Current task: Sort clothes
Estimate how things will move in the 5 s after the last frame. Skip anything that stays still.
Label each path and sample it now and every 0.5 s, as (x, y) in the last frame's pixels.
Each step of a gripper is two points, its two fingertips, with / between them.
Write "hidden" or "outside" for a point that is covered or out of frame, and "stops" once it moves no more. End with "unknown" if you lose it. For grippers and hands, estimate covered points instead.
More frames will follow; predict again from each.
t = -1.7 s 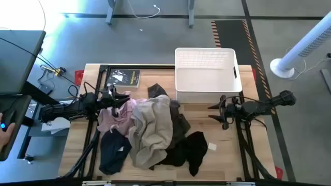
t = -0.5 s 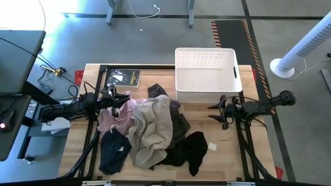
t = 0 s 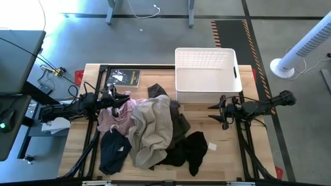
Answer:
robot's left gripper: (129, 96)/(130, 98) (129, 96)/(130, 98) (129, 96)/(130, 98) (130, 97)/(130, 98) (129, 93)/(129, 94) (127, 92)/(127, 93) (126, 92)/(126, 94) (123, 86)/(123, 88) (124, 87)/(125, 89) (126, 90)/(126, 92) (127, 92)/(127, 94)
robot's right gripper: (208, 116)/(207, 109) (208, 115)/(207, 108) (222, 98)/(219, 93) (227, 101)/(224, 95) (219, 113)/(215, 106) (206, 124)/(203, 115) (193, 122)/(191, 112) (188, 131)/(188, 128) (186, 160)/(186, 159) (180, 165)/(178, 153) (179, 158)/(177, 148)

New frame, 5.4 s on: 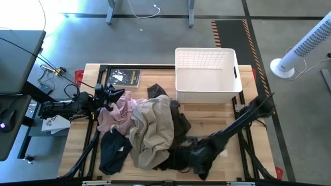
black garment with white tag: (191, 157) (199, 124) (207, 92) (209, 68) (201, 75) (197, 80) stops
beige garment: (152, 131) (152, 131) (152, 132) (152, 132) (152, 132) (152, 132) (152, 132) (152, 132) (151, 135) (151, 139) (150, 143)
dark olive-gray garment: (171, 117) (171, 117) (171, 117) (171, 117) (171, 117) (171, 117) (171, 117) (171, 117) (172, 119) (173, 121) (174, 123)
robot's right gripper: (186, 159)/(186, 157) (199, 116)/(199, 112) (208, 59)/(210, 56) (207, 62)/(209, 60) (202, 69)/(204, 66) (200, 75)/(204, 69) (193, 71)/(197, 65) (173, 138)/(169, 129) (151, 126)/(152, 117) (151, 129)/(153, 118) (152, 135)/(152, 133)

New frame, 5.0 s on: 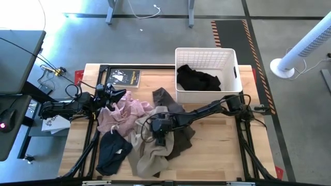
beige garment: (150, 143) (133, 133) (134, 124) (135, 124) (135, 124) (136, 124) (137, 125) (137, 126) (138, 128) (145, 131) (155, 134)
dark olive-gray garment: (174, 123) (163, 119) (162, 115) (162, 114) (160, 113) (159, 113) (160, 113) (161, 114) (172, 124) (188, 132) (205, 135)
navy garment: (113, 152) (106, 154) (107, 152) stops
robot's right gripper: (152, 135)/(152, 133) (135, 105)/(136, 104) (140, 110)/(142, 103) (160, 133)/(161, 124) (158, 130)/(160, 122) (159, 137)/(159, 129) (171, 126)/(175, 119) (166, 132)/(167, 131) (176, 131)/(176, 131) (213, 111)/(213, 111) (205, 139)/(205, 138)

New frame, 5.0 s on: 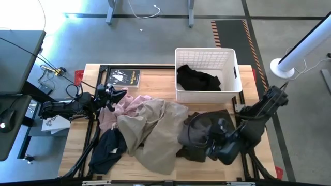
beige garment: (155, 134) (155, 134) (154, 134) (153, 134) (151, 135) (148, 137) (147, 138) (148, 138) stops
dark olive-gray garment: (205, 135) (205, 135) (205, 135) (203, 134) (201, 140) (195, 143) (192, 138) (193, 132) (197, 131) (203, 135) (210, 139)
robot's right gripper: (205, 139)/(205, 138) (206, 147)/(208, 141) (193, 147)/(197, 136) (191, 148)/(194, 138) (192, 145)/(193, 144) (187, 148)/(187, 146) (227, 117)/(227, 113) (200, 106)/(201, 104) (232, 143)/(233, 142) (241, 144)/(243, 143) (231, 150)/(237, 145)

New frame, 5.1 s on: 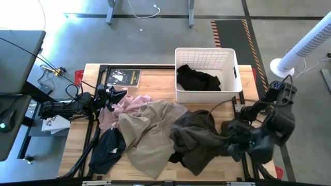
small black garment: (178, 154) (178, 154) (178, 154) (178, 154) (177, 157) (172, 152) (175, 91) (199, 79) stops
robot's left gripper: (127, 91)/(127, 93) (127, 92)/(127, 93) (129, 96)/(129, 97) stops
robot's right gripper: (221, 149)/(224, 143) (180, 179)/(178, 169) (182, 163)/(182, 155) (178, 157)/(179, 149) (179, 155)/(179, 154) (174, 157)/(174, 157) (190, 75)/(190, 75) (200, 66)/(202, 64) (192, 79)/(195, 75) (144, 120)/(146, 114) (147, 125)/(148, 118)

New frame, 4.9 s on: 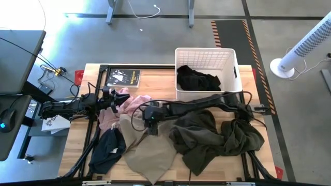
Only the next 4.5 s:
beige garment: (150, 139) (151, 143) (145, 115) (149, 110) (159, 121) (167, 130) (166, 131) (150, 135) (146, 138) (154, 138)
pink shirt: (123, 111) (123, 111) (123, 111) (123, 111) (123, 111) (124, 108) (129, 96) (130, 87) (133, 88) (140, 96)
robot's left gripper: (129, 95)/(129, 96) (129, 95)/(130, 96) (129, 96)/(130, 97) (127, 104)/(126, 105) (128, 110)/(129, 113) (127, 113)/(127, 113) (119, 80)/(119, 80) (109, 56)/(109, 56) (110, 58)/(110, 58) (126, 77)/(126, 77)
robot's right gripper: (145, 123)/(145, 118) (152, 128)/(152, 128) (154, 104)/(154, 103) (175, 110)/(175, 109) (172, 113)/(172, 112) (172, 115)/(172, 114) (175, 115)/(175, 114) (141, 109)/(141, 108) (146, 139)/(146, 139) (164, 121)/(165, 117)

